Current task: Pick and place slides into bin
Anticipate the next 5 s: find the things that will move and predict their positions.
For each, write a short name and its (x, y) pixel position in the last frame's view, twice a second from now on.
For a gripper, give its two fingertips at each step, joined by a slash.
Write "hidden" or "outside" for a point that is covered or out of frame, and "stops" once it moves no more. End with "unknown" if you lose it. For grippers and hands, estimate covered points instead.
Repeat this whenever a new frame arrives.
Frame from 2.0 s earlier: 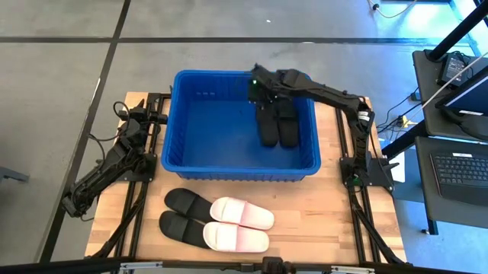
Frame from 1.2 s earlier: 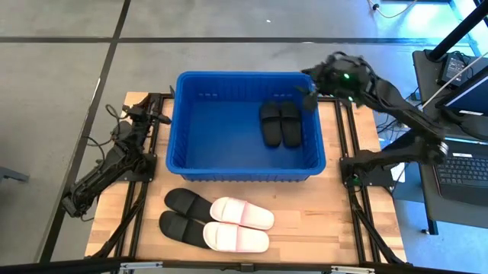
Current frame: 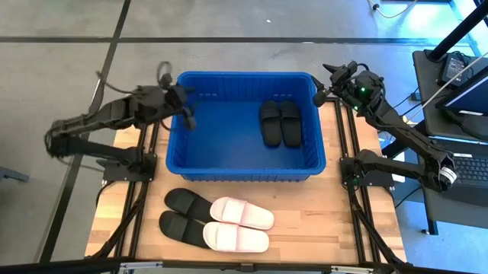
black slide: (188, 230) (188, 230) (188, 230) (188, 230) (188, 230) (188, 230) (188, 230) (188, 230) (187, 230) (182, 231) (175, 234)
robot's left gripper: (198, 88)/(204, 97) (212, 130)/(217, 139) (202, 198)/(209, 203) (202, 219)/(211, 223) (186, 230)/(195, 234) (183, 232)/(192, 235) (183, 228)/(192, 231) (176, 227)/(185, 229) (174, 226)/(182, 228) (179, 228)/(180, 228) (166, 227)/(166, 227)
robot's right gripper: (311, 75)/(322, 65) (306, 73)/(316, 63) (299, 72)/(309, 62) (295, 75)/(304, 65) stops

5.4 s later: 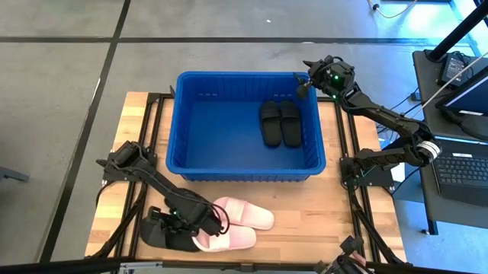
black slide: (170, 235) (167, 240) (167, 241) (169, 243) (185, 232) (199, 221) (206, 214) (204, 217) (201, 222) (199, 217) (208, 171)
pink slide: (223, 238) (220, 240) (220, 241) (220, 242) (226, 230) (237, 223) (256, 237) (261, 244) (262, 248) stops
robot's left gripper: (162, 232)/(162, 232) (156, 240)/(156, 240) (164, 230)/(164, 230) (159, 238)/(159, 238) (181, 216)/(181, 216) (189, 210)/(189, 210) (192, 204)/(193, 204) (190, 208)/(190, 208) (181, 219)/(182, 219) (185, 219)/(185, 219) (207, 169)/(207, 169)

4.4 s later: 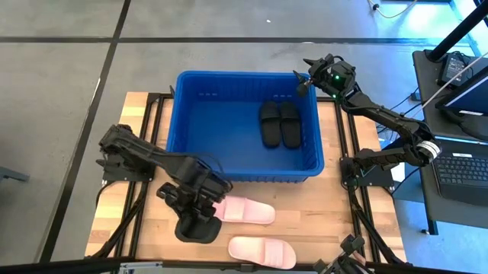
black slide: (198, 226) (205, 182) (214, 133) (205, 105) (200, 111) (200, 114) (200, 117) (199, 120) (197, 122) stops
robot's left gripper: (183, 220)/(183, 220) (203, 180)/(203, 180) (209, 114)/(209, 114) (199, 87)/(200, 87) (196, 101)/(196, 101) (194, 103)/(194, 103) (195, 107)/(195, 107) (196, 112)/(196, 112) (196, 112)/(196, 113) stops

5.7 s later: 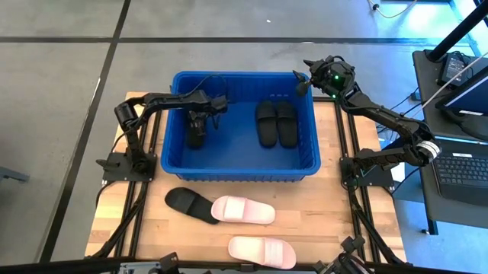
robot's left gripper: (190, 112)/(193, 121) (193, 114)/(197, 122) (198, 114)/(204, 122) (208, 124)/(214, 132) (208, 144)/(214, 151) (206, 172)/(213, 177) (202, 205)/(209, 209) (181, 214)/(190, 217) (186, 210)/(196, 213) (184, 209)/(197, 213) (177, 210)/(190, 213)

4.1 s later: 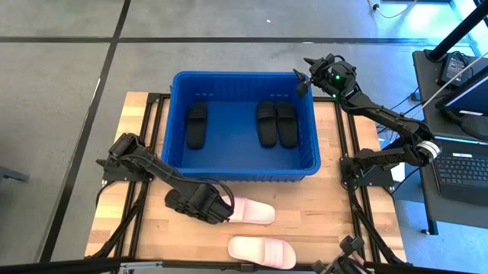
black slide: (192, 205) (192, 205) (192, 205) (192, 207) (189, 214) (186, 218) (206, 216) (231, 176) (234, 128) (227, 123) (221, 119)
pink slide: (243, 210) (243, 210) (243, 210) (243, 211) (238, 216) (235, 223) stops
robot's left gripper: (187, 212)/(197, 215) (184, 209)/(197, 213) (175, 209)/(188, 212) (179, 210)/(186, 212) (178, 216)/(179, 216) (168, 217)/(168, 217) (188, 226)/(188, 226) (229, 161)/(229, 161) (217, 104)/(217, 104) (213, 104)/(213, 104) (213, 109)/(213, 109)

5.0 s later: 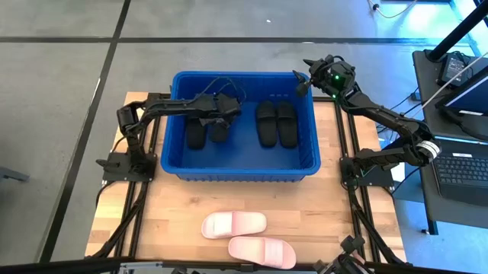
robot's left gripper: (213, 109)/(213, 109) (209, 112)/(209, 112) (208, 115)/(208, 115) (206, 114)/(207, 114) (207, 116)/(209, 117) (205, 115)/(211, 119) (208, 113)/(213, 117) (210, 111)/(215, 115) (239, 115)/(243, 119) (236, 116)/(240, 120) (232, 116)/(236, 121)

